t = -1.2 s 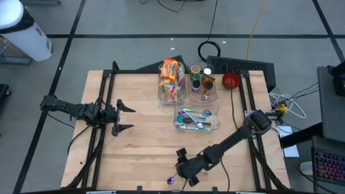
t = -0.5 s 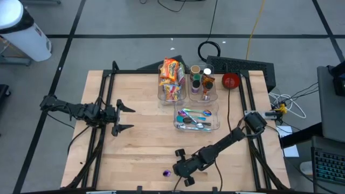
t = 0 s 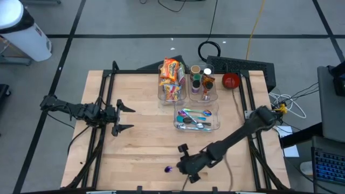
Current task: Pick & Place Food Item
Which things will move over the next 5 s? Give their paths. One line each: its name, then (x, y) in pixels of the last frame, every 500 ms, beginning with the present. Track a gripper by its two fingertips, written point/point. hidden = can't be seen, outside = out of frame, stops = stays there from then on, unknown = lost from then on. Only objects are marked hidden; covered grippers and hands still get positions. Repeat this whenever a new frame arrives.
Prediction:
iridescent purple spoon: (178, 166) (187, 125) stops
robot's left gripper: (136, 112)/(134, 126) (136, 112)/(134, 126) (136, 112)/(134, 126) (135, 110)/(133, 124) (135, 107)/(135, 121) (133, 103)/(135, 116) stops
robot's right gripper: (178, 167)/(178, 167) (187, 128)/(187, 128) (196, 113)/(197, 109) (203, 118)/(203, 109) (211, 117)/(211, 108) (216, 116)/(216, 107) (214, 118)/(215, 109) stops

